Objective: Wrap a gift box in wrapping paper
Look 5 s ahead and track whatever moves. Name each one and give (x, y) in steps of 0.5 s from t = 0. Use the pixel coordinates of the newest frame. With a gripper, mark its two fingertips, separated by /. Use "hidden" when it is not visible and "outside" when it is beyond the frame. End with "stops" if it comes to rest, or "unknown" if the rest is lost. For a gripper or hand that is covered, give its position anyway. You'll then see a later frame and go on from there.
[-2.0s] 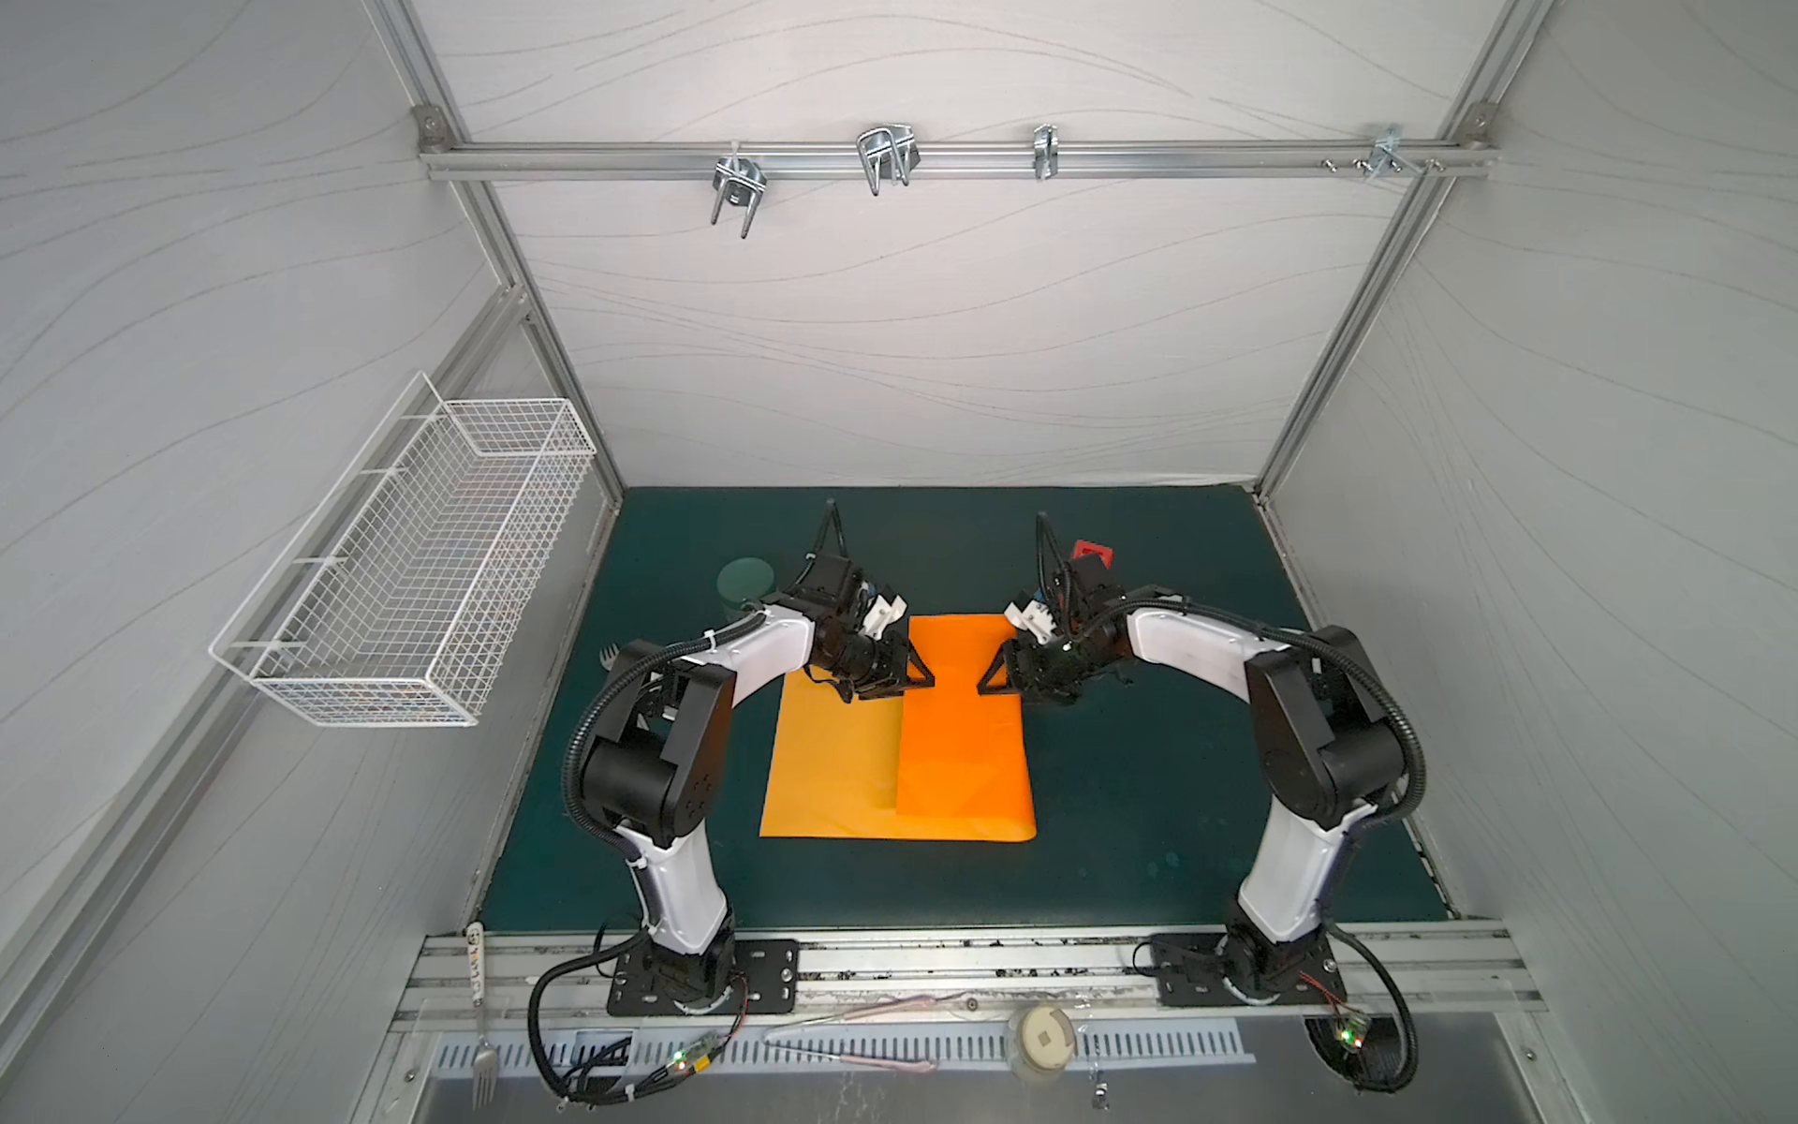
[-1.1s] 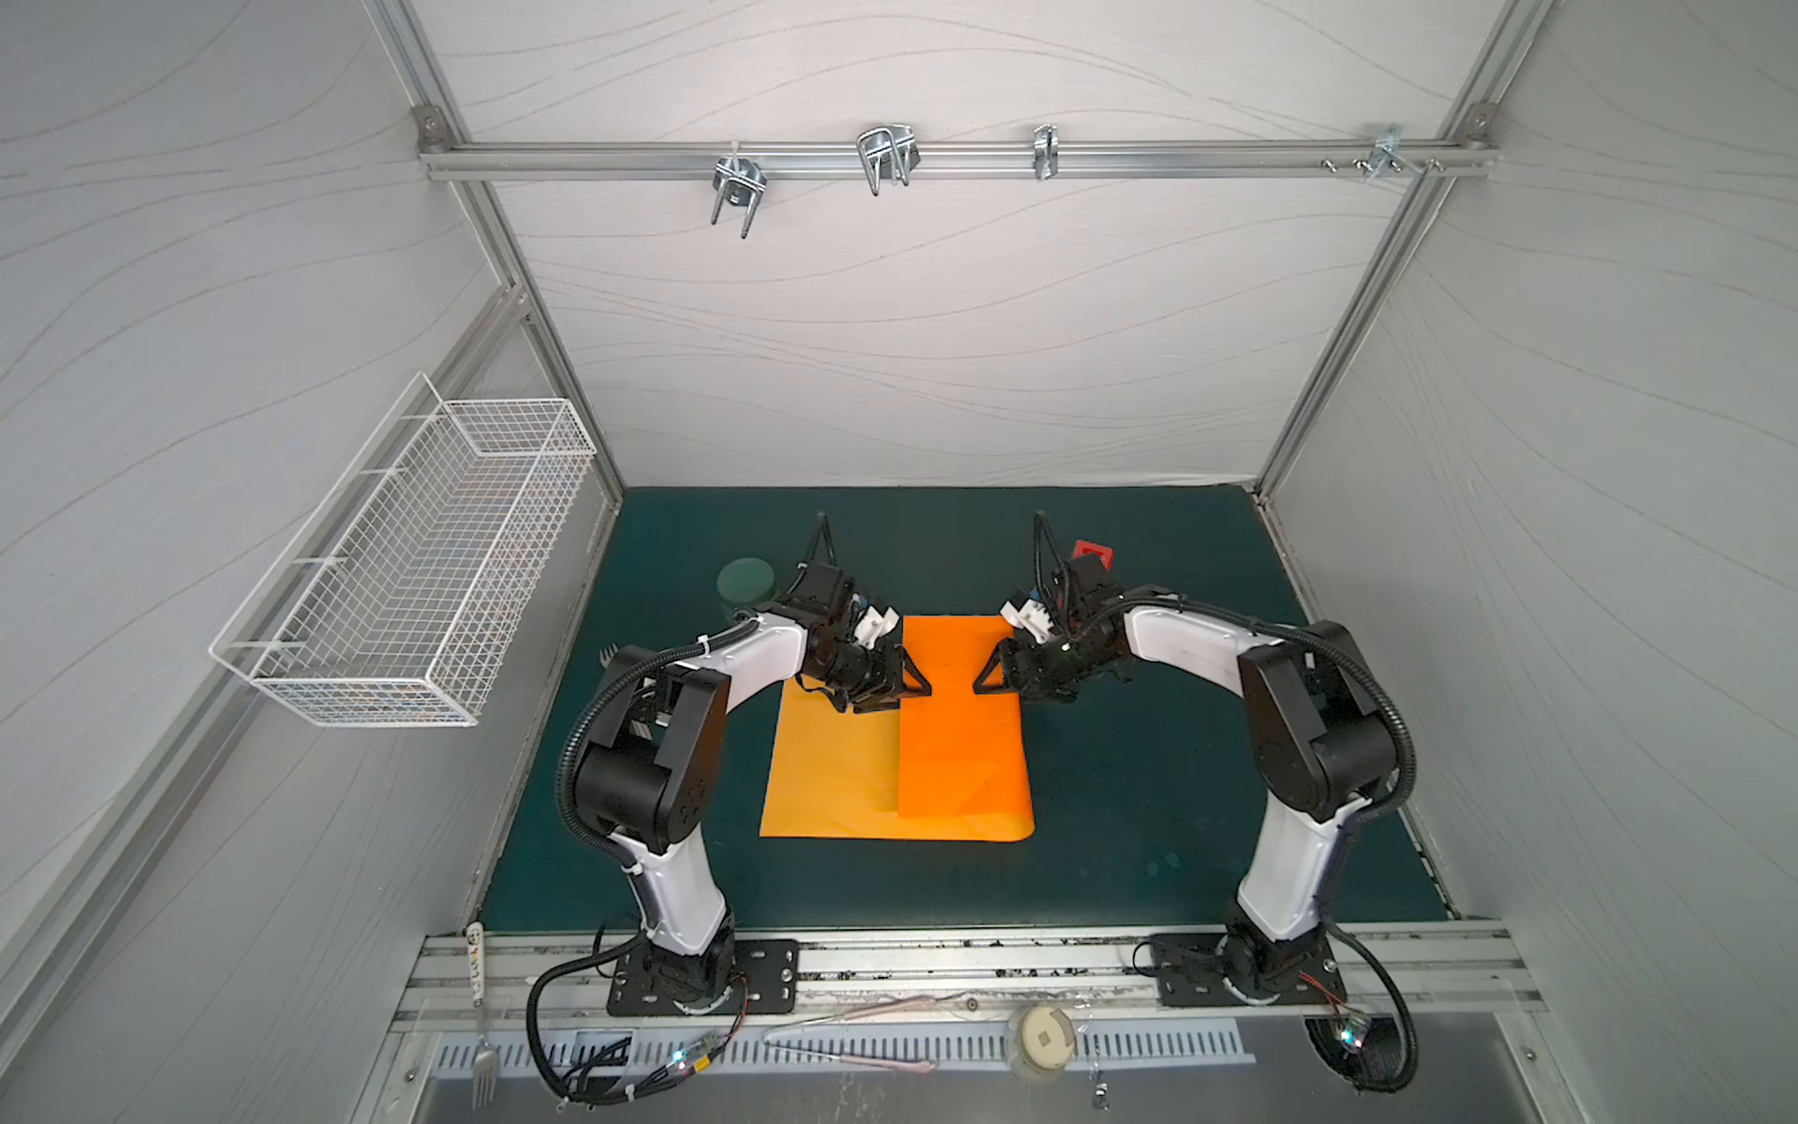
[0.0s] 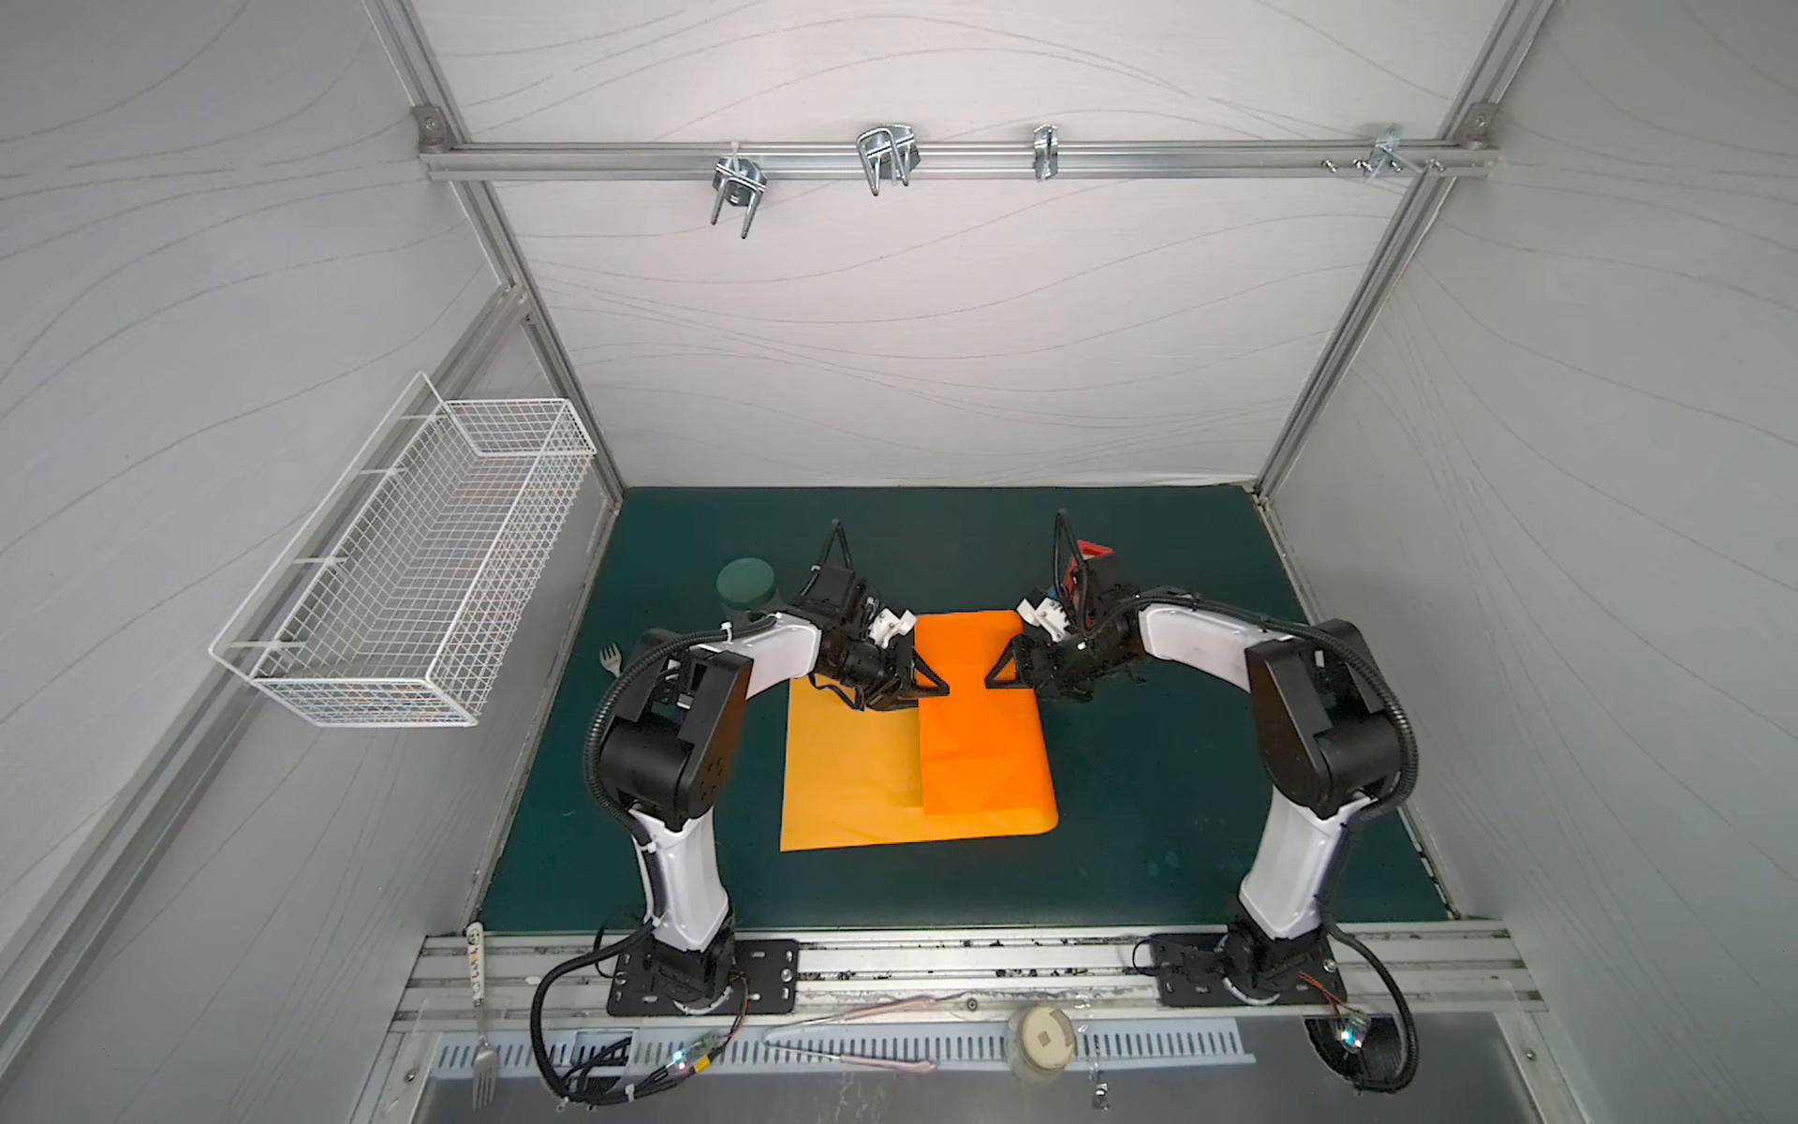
left gripper: (950, 694)/(944, 686) (950, 694)/(944, 686) (950, 694)/(944, 686) (900, 692)/(895, 683) (850, 690)/(846, 680) (801, 688)/(798, 677) (813, 700)/(808, 690) (826, 711)/(818, 703) stops

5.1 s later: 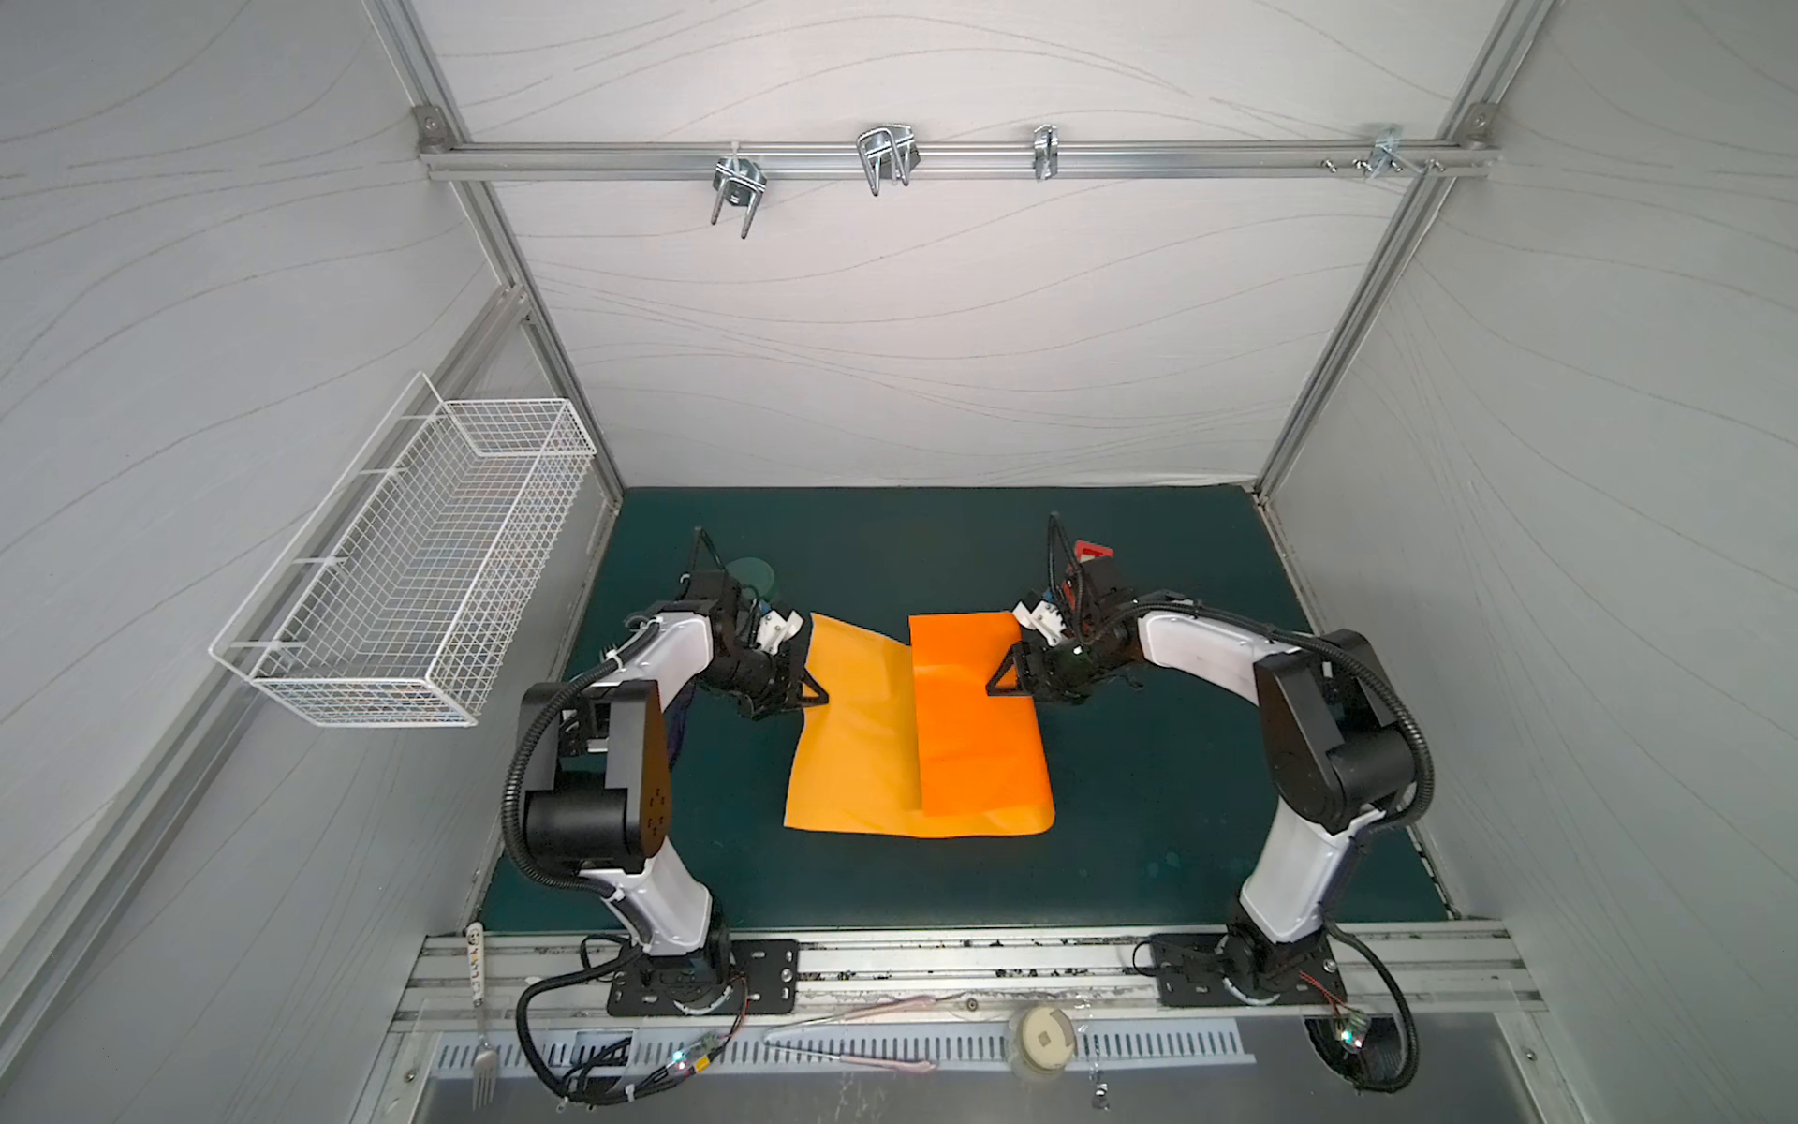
orange wrapping paper: (921, 728) (944, 722) (964, 722) (975, 724) (979, 725) (981, 725) stops
left gripper: (829, 702)/(826, 697) (863, 680)/(860, 674) (904, 670)/(901, 664) (934, 672)/(931, 667) (957, 674)/(954, 669) (977, 675)/(974, 669) (992, 680)/(989, 674) stops

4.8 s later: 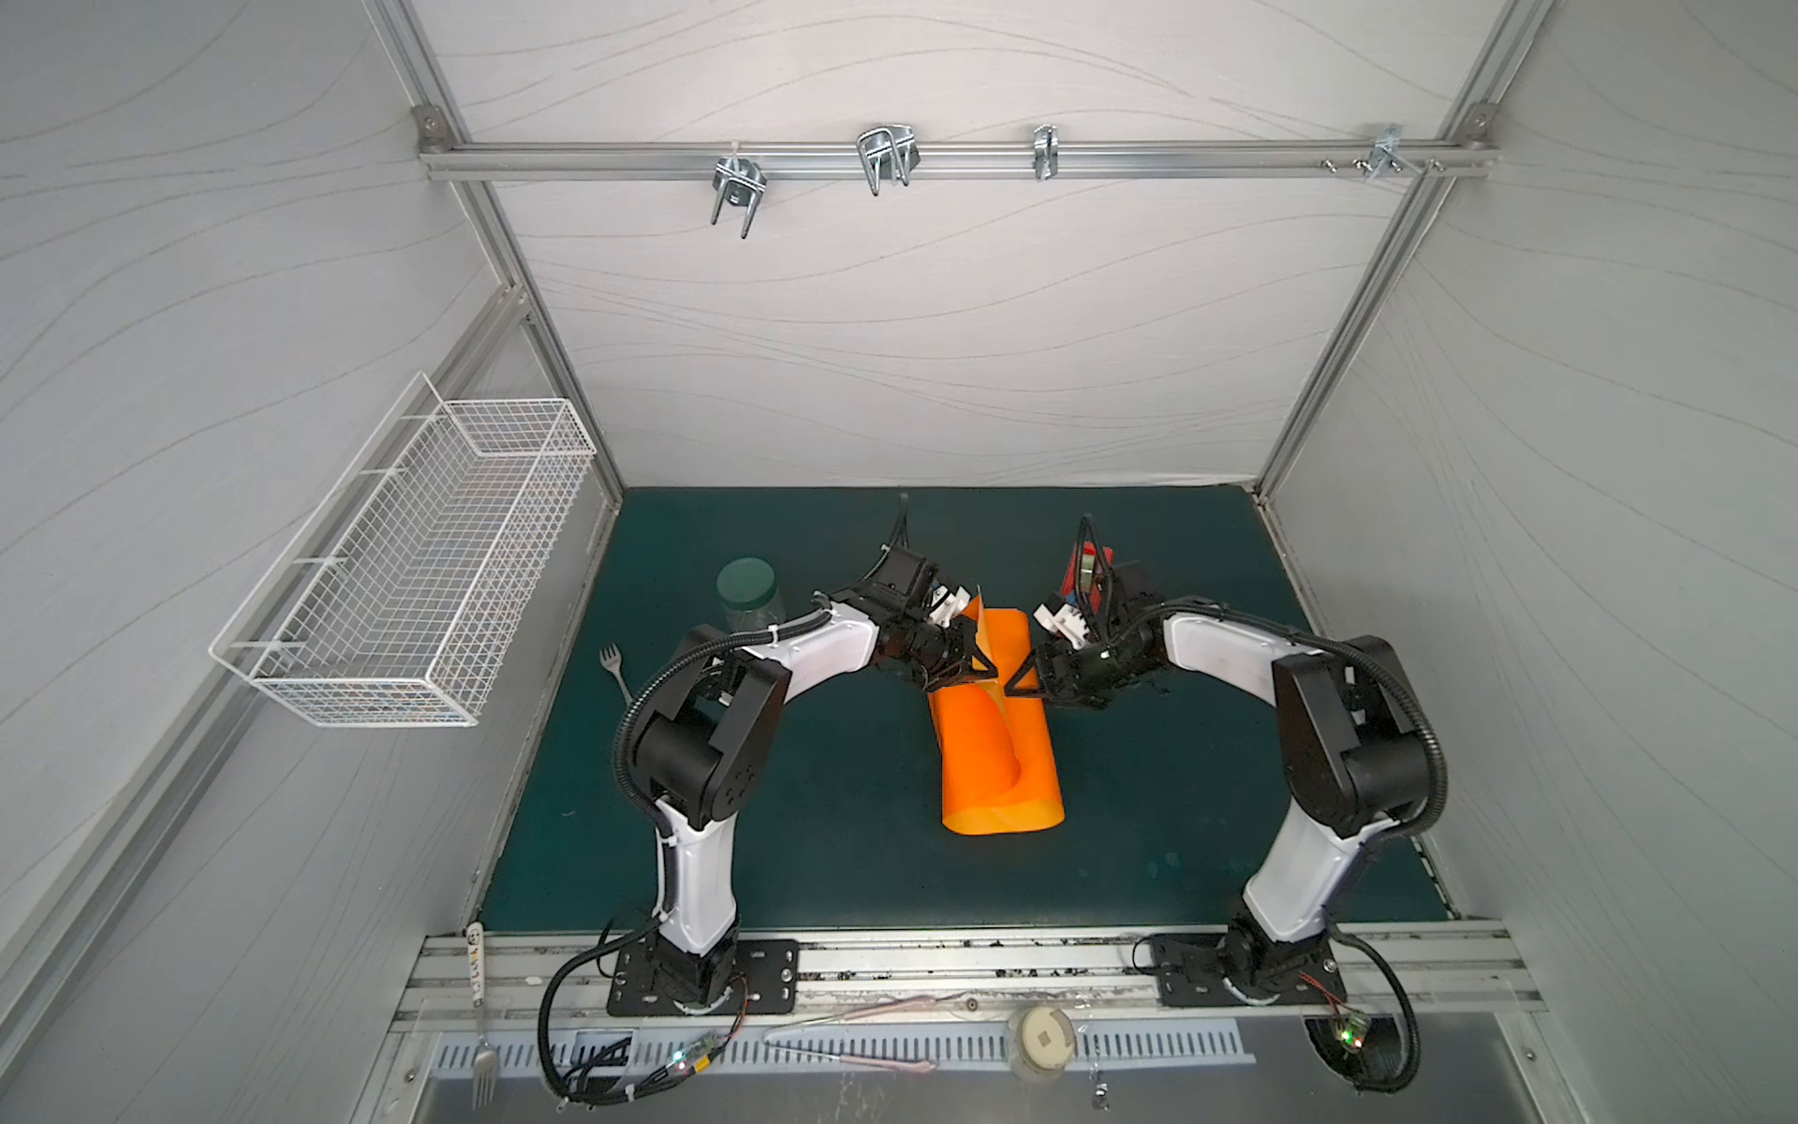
left gripper: (997, 674)/(994, 669) (997, 674)/(994, 669) (1003, 680)/(1000, 674) (1007, 683)/(1004, 676) (1008, 682)/(1009, 673) (1008, 679)/(1022, 666) (1007, 677)/(1030, 660) (1006, 677)/(1031, 656) (1002, 680)/(1021, 659) (995, 685)/(1001, 667) (987, 691)/(980, 676)
right gripper: (1006, 694)/(1008, 686) (1008, 694)/(1011, 686) (1008, 694)/(1011, 686) (1008, 694)/(1011, 686) (1016, 689)/(1018, 681) (1042, 670)/(1045, 662) (1040, 677)/(1043, 668) (1019, 693)/(1022, 685) stops

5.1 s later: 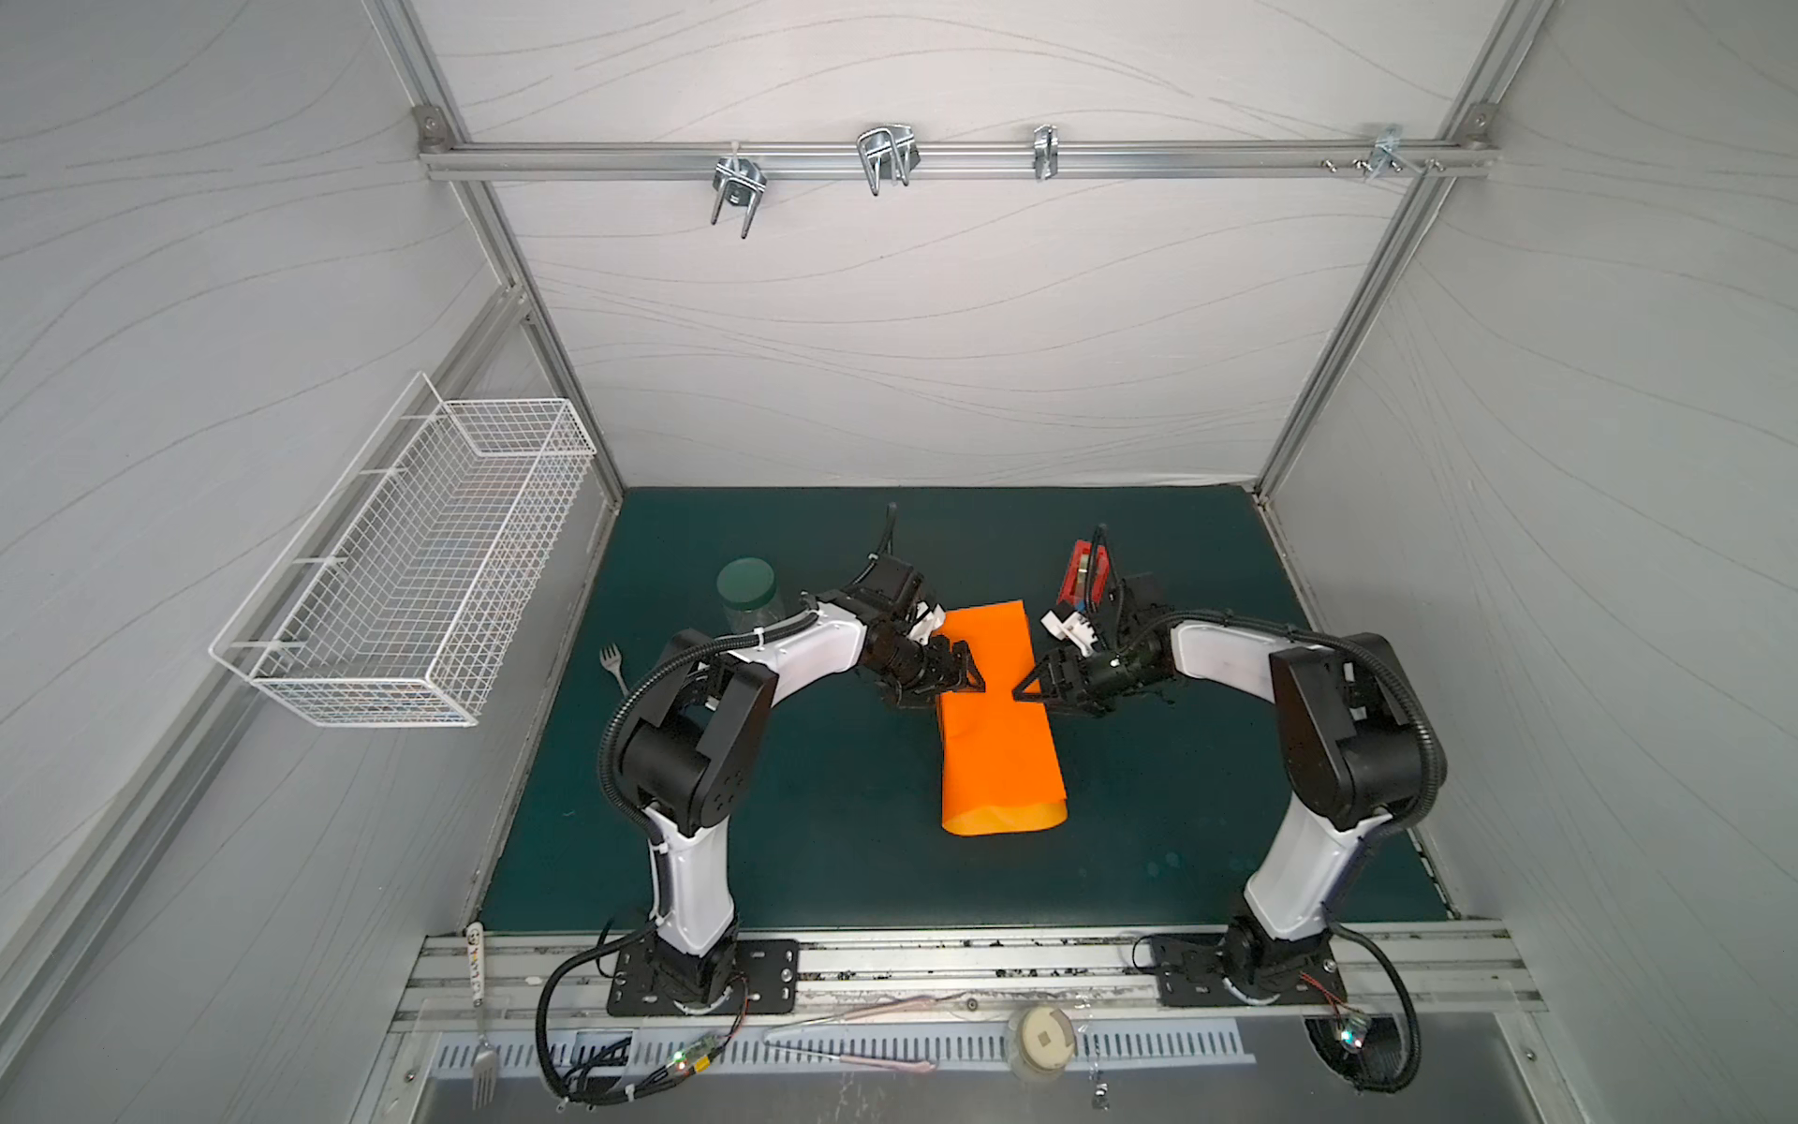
right gripper: (1011, 697)/(1014, 688) (1084, 618)/(1084, 607) (1107, 607)/(1107, 593) (1079, 604)/(1084, 590) (1074, 601)/(1081, 588) (1070, 599)/(1078, 588) (1070, 599)/(1076, 590) (1070, 594)/(1074, 588) (1070, 595)/(1073, 590) (1063, 609)/(1065, 604) (1051, 628)/(1054, 622)

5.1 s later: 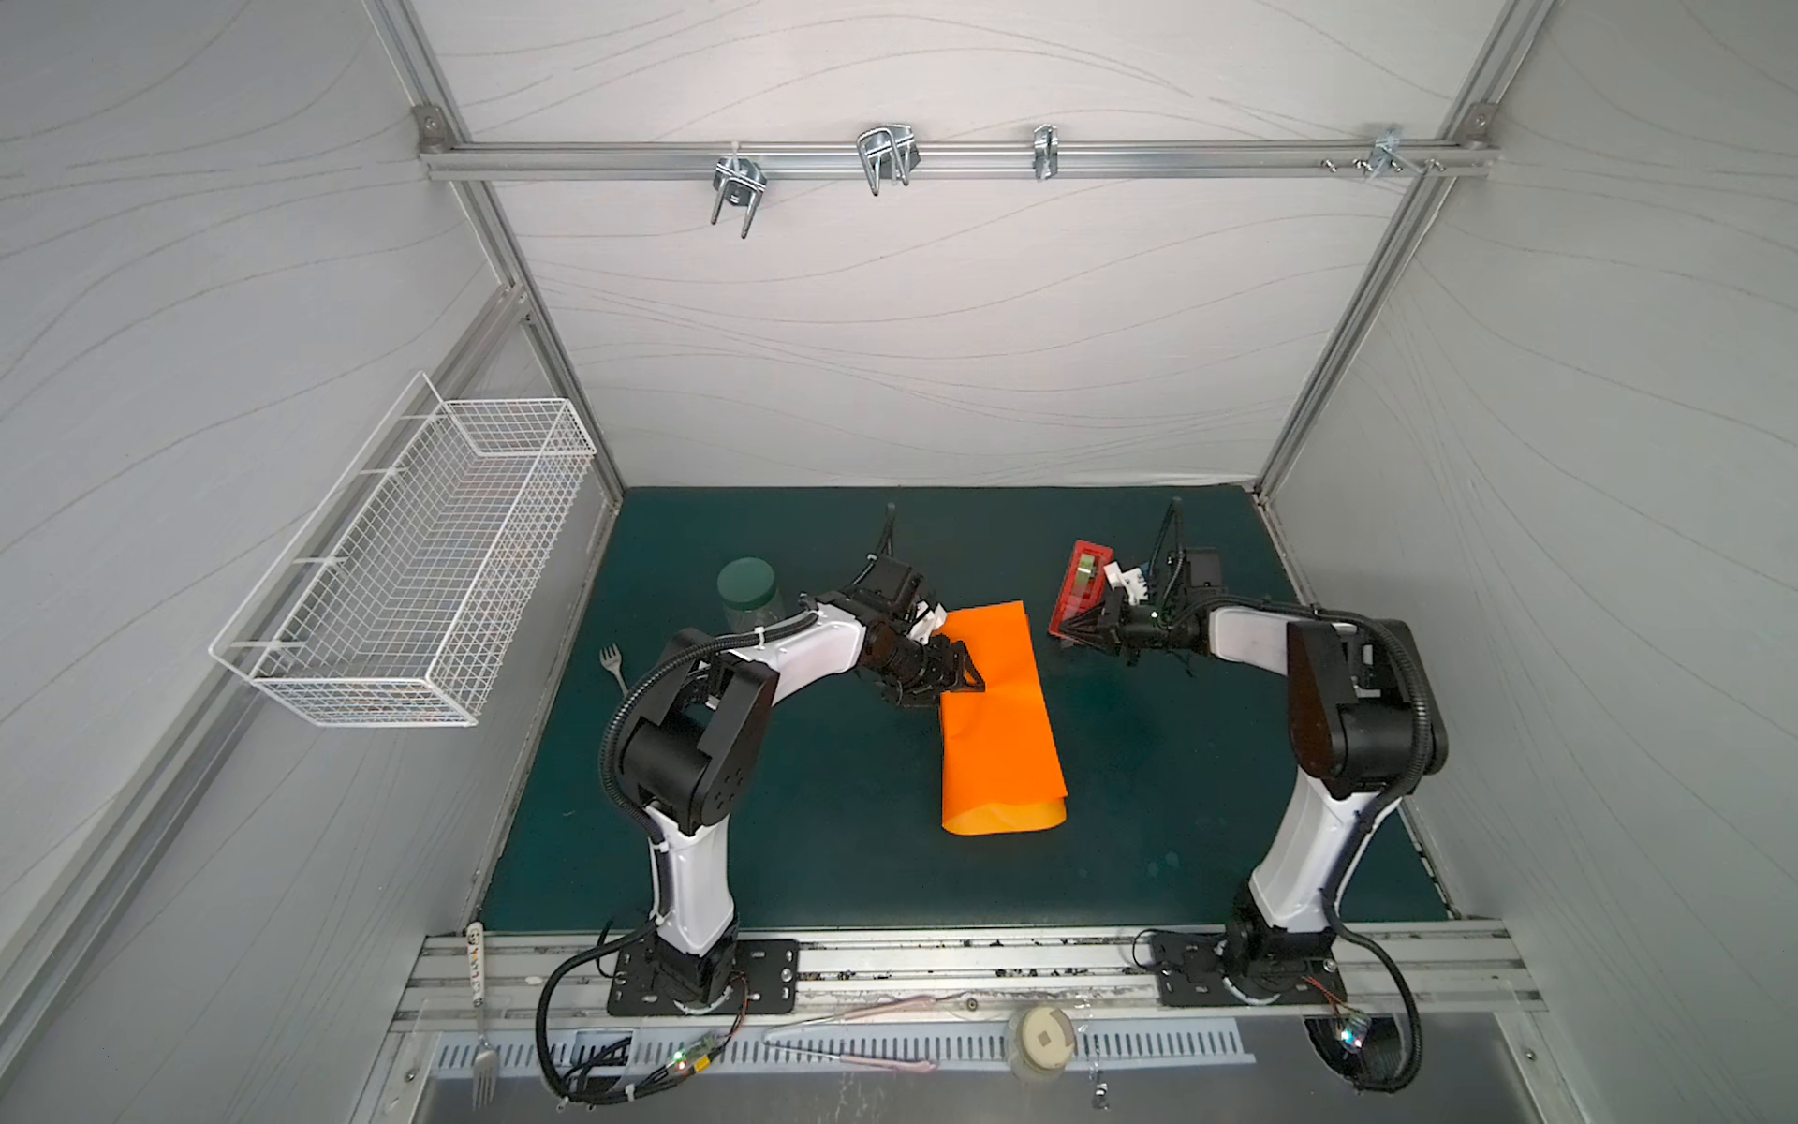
piece of clear tape: (1053, 632) (1062, 638) (1065, 641) (1072, 655) (1046, 659) (1025, 656) stops
right gripper: (1048, 632)/(1051, 627) (1059, 638)/(1062, 632) (1062, 641)/(1065, 635) (1072, 658)/(1074, 652) (1045, 662)/(1048, 656) (1022, 658)/(1025, 652) stops

